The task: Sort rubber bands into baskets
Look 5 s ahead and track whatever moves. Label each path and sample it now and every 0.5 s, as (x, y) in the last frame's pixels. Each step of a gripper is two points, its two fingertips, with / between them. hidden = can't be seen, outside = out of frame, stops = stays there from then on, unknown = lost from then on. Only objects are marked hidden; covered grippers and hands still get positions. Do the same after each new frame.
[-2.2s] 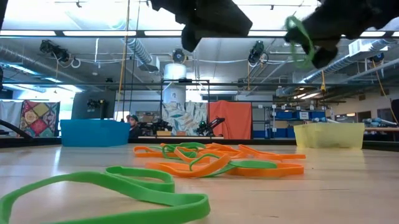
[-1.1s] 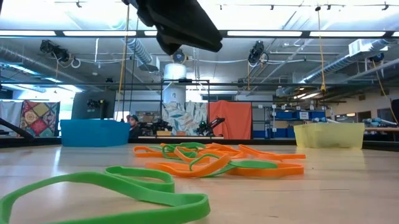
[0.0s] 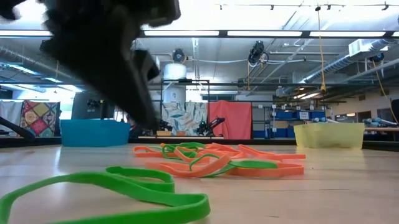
green rubber band: (232, 165) (233, 164) (233, 164) (231, 164) (229, 164) (229, 164) (229, 164) (230, 164) (231, 164) (251, 144) (278, 149)
orange rubber band: (188, 166) (191, 164) (193, 161) (190, 163) (188, 166) (188, 166) (188, 166) (188, 166) (189, 165) (205, 161) (210, 161)
orange rubber band: (263, 169) (263, 169) (263, 169) (263, 169) (263, 169) (263, 169) (263, 169) (263, 169) (264, 170) (262, 150) (296, 153)
robot's left gripper: (152, 131)/(144, 129) (120, 176)/(109, 180) (153, 163)/(153, 163) (233, 101)/(233, 101) outside outside outside outside outside (144, 15)/(144, 14) (155, 24)/(155, 23)
robot's right gripper: outside outside (316, 11)/(312, 21) (265, 66)/(265, 70) outside/(251, 14) outside (234, 47)/(234, 67) (239, 125)/(230, 132) (243, 170)/(233, 168) (253, 134)/(253, 134) (280, 128)/(279, 132)

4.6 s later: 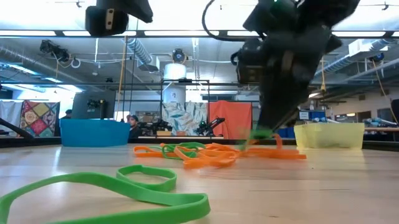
green rubber band: (256, 139) (284, 152) (301, 159) (318, 153) (343, 93) (368, 32) hidden hidden hidden hidden hidden
green rubber band: (147, 178) (147, 178) (147, 178) (147, 178) (147, 178) (147, 178) (147, 178) (147, 178) (147, 178) (153, 174) (182, 144)
orange rubber band: (262, 146) (305, 155) (311, 160) (314, 163) stops
robot's left gripper: (152, 21)/(152, 20) (158, 21)/(159, 20) (154, 9)/(155, 8) (154, 7)/(154, 6) (163, 15)/(163, 14) (171, 28)/(171, 28) (167, 75)/(167, 75) (155, 100)/(162, 91) (149, 142)/(153, 134) (138, 174)/(139, 172) (141, 166)/(142, 165)
robot's right gripper: (259, 136)/(259, 138) (279, 128)/(278, 138) (271, 112)/(260, 130) (311, 172)/(272, 173) (275, 160)/(274, 160) (289, 8)/(289, 8) outside outside outside/(398, 74) outside/(384, 74) (368, 49)/(358, 63)

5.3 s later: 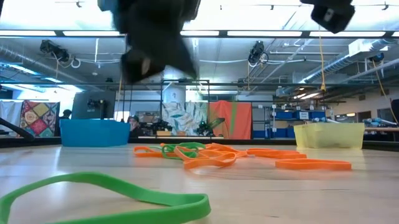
green rubber band: (212, 109) (251, 12) hidden (226, 7) hidden (226, 1) (249, 26) hidden hidden hidden hidden
robot's left gripper: (196, 73)/(196, 73) (228, 4)/(228, 4) outside outside outside outside outside (181, 15)/outside (181, 59)/(186, 39) (159, 105)/(162, 80) (138, 106)/(147, 73)
robot's right gripper: outside/(300, 4) outside/(250, 3) outside/(234, 5) outside outside/(228, 7) outside (226, 8)/(226, 9) outside outside outside outside

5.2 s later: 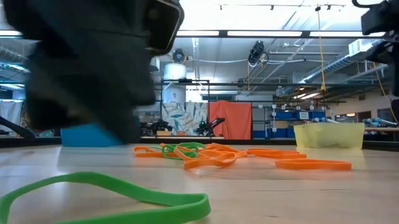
green rubber band: (104, 202) (104, 202) (73, 171) (52, 179) (33, 187) (22, 188) (69, 162) (201, 86) (274, 28) (279, 11) (314, 25)
robot's left gripper: (130, 141)/(143, 107) (91, 205)/(114, 176) (48, 192)/(59, 188) (96, 129)/(106, 125) (95, 162)/(124, 153) (74, 188)/(97, 186) (103, 149)/(104, 149) (251, 41)/(251, 41) outside outside (258, 22)/(261, 17)
robot's right gripper: outside outside/(395, 84) outside outside/(398, 82) outside/(381, 79) outside/(371, 77) (350, 38)/(334, 52) outside/(301, 3) outside outside/(288, 13) (305, 41)/(305, 41)

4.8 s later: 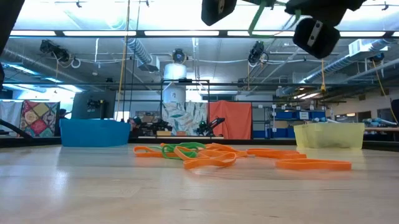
green rubber band: (274, 14) (373, 41) hidden hidden hidden hidden hidden hidden hidden hidden hidden
green rubber band: (185, 148) (185, 148) (185, 148) (185, 148) (183, 147) (183, 150) (183, 149) (183, 149) (185, 128) (230, 43) (229, 30)
robot's left gripper: (271, 5)/(272, 2) (234, 61)/(237, 58) (230, 91)/(232, 88) (199, 119)/(203, 118) (168, 150)/(173, 149) (171, 154)/(175, 152) (196, 132)/(201, 126) (176, 158)/(181, 155) (193, 121)/(193, 121) (234, 37)/(234, 37) (240, 20)/(240, 19)
robot's right gripper: (288, 11)/(288, 12) (398, 15)/(398, 16) outside outside outside outside (336, 36)/(333, 51) (313, 45)/(311, 58) (298, 41)/(300, 60) (236, 12)/(241, 38) (238, 21)/(242, 46)

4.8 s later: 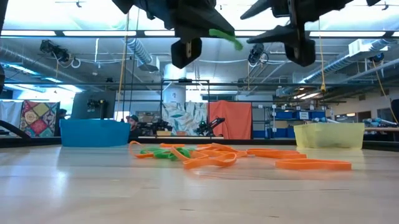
green rubber band: (226, 39) (233, 17) (221, 10) (231, 5) hidden hidden hidden hidden (276, 9) (377, 52) hidden
robot's left gripper: (232, 34)/(232, 34) (242, 8)/(242, 7) (230, 1)/(230, 0) outside outside outside outside outside outside (181, 62)/(183, 46) (185, 90)/(190, 81)
robot's right gripper: (241, 20)/(247, 42) (237, 9)/(239, 32) (250, 25)/(249, 31) (243, 6)/(233, 29) outside/(229, 4) outside outside outside (281, 22)/(280, 22) (398, 36)/(398, 37) outside

